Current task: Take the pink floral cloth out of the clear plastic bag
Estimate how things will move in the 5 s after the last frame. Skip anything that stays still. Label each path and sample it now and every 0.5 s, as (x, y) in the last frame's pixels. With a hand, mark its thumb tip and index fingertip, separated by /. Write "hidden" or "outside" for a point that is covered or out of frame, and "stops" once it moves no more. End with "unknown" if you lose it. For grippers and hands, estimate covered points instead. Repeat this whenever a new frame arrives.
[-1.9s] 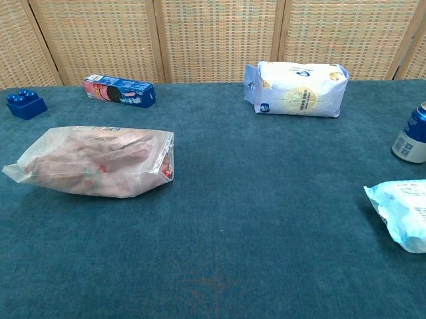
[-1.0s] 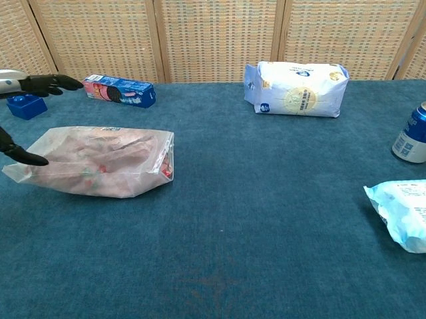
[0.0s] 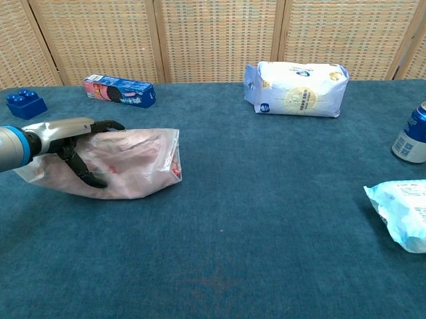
clear plastic bag: (105, 163) (112, 141) (146, 77) (193, 46) (230, 39) (250, 39) (256, 34) (260, 31) (263, 27) (260, 25) (261, 35)
pink floral cloth: (109, 163) (115, 142) (148, 78) (196, 45) (232, 38) (252, 37) (258, 33) (262, 30) (265, 26) (262, 23) (263, 32)
left robot hand: (106, 185)/(124, 128) (115, 156)/(122, 118) (151, 99)/(145, 54) (201, 63)/(186, 16) (235, 54)/(219, 7) (253, 53)/(237, 6) (261, 48)/(245, 1) (267, 45)/(250, 0) (271, 40)/(253, 0) (269, 36)/(251, 0) (250, 52)/(242, 0)

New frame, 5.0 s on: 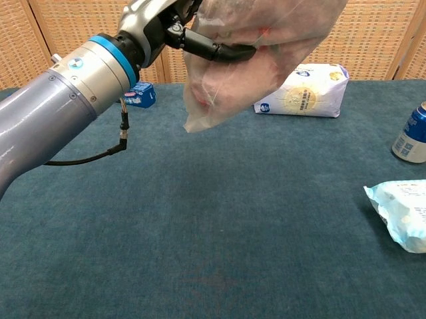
clear plastic bag: (261, 35) (256, 35) (227, 105) (170, 142) (147, 139) (174, 147) (192, 148) (198, 147) (202, 146) (202, 143) (144, 124)
pink floral cloth: (263, 32) (258, 31) (231, 96) (174, 133) (151, 133) (178, 141) (196, 142) (202, 141) (206, 140) (208, 137) (257, 94)
left robot hand: (256, 50)/(248, 0) (165, 80)/(166, 7) (89, 109)/(108, 28) (58, 133)/(86, 56) (53, 157)/(87, 86) (73, 178)/(116, 123) (111, 184)/(148, 140) (146, 188)/(179, 146) (157, 184)/(181, 157) (152, 176)/(172, 156) (83, 142)/(110, 119)
right robot hand: outside outside (278, 12)/(263, 0) (210, 58)/(195, 39) (171, 85)/(163, 61) (207, 98)/(197, 73) (229, 100)/(218, 75) (235, 98)/(224, 74) (237, 97)/(226, 73) (243, 96)/(233, 72) (288, 68)/(291, 43)

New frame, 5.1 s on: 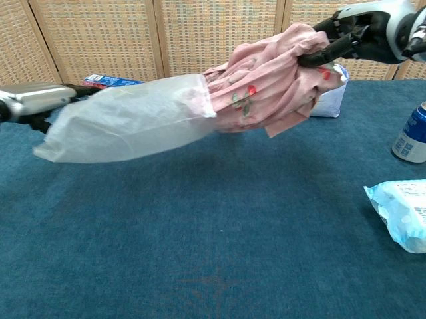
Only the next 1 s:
clear plastic bag: (130, 120) (39, 80) (53, 125)
pink floral cloth: (270, 83) (336, 93) (324, 154)
right robot hand: (298, 61)/(305, 36) (345, 56)/(354, 31) (381, 82)/(359, 13)

